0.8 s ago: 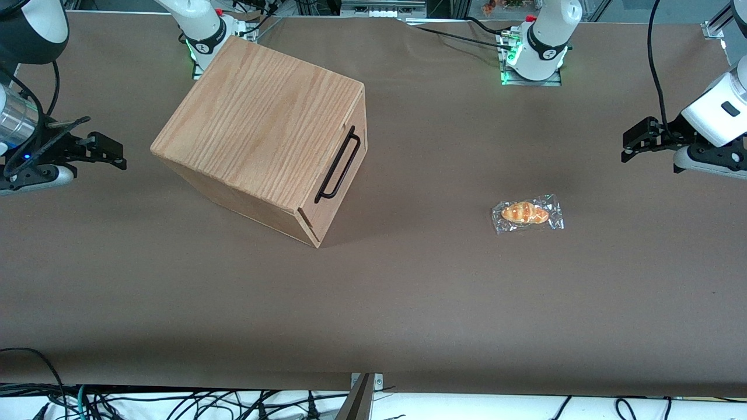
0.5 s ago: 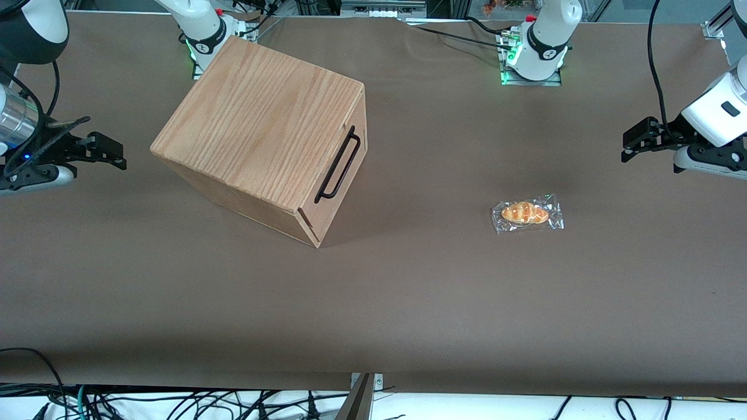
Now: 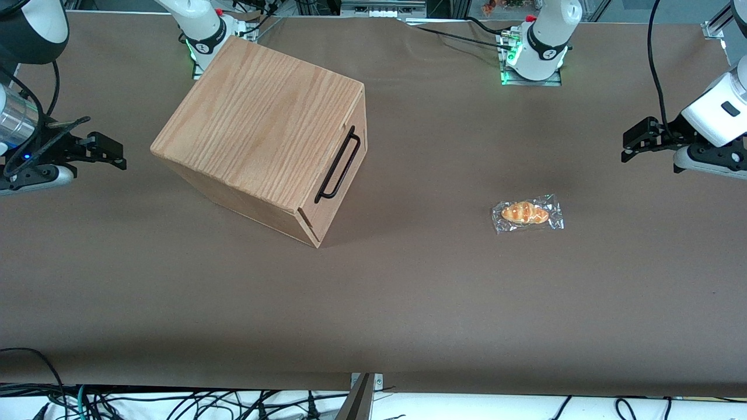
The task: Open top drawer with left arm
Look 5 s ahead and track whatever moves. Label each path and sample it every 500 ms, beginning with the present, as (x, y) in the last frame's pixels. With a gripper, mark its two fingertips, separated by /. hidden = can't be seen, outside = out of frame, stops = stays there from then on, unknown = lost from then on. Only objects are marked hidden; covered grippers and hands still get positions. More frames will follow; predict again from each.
gripper: (625, 158)/(674, 167) (625, 158)/(674, 167) (625, 158)/(674, 167) (618, 161)/(666, 170) (593, 172)/(632, 182) (543, 171)/(580, 182) (436, 166)/(470, 179) (367, 157)/(400, 170) (346, 161)/(378, 174) (338, 159)/(370, 172) (341, 165)/(373, 177)

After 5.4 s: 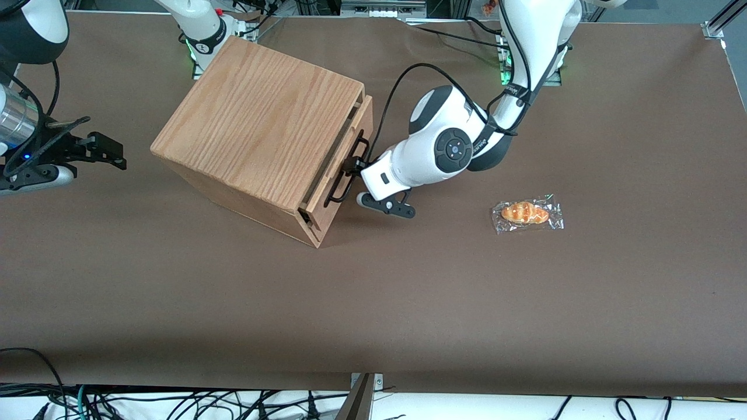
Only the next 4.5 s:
wooden top drawer with black handle: (285, 147) (307, 155) (324, 161) stops
gripper: (347, 173)/(379, 183) (370, 195)/(402, 203) (379, 201)/(411, 208) (381, 200)/(413, 207) (390, 198)/(423, 206) (444, 211)/(476, 213) (536, 223)/(567, 226) (605, 205)/(643, 214) (635, 156)/(684, 167) (629, 148)/(678, 157)

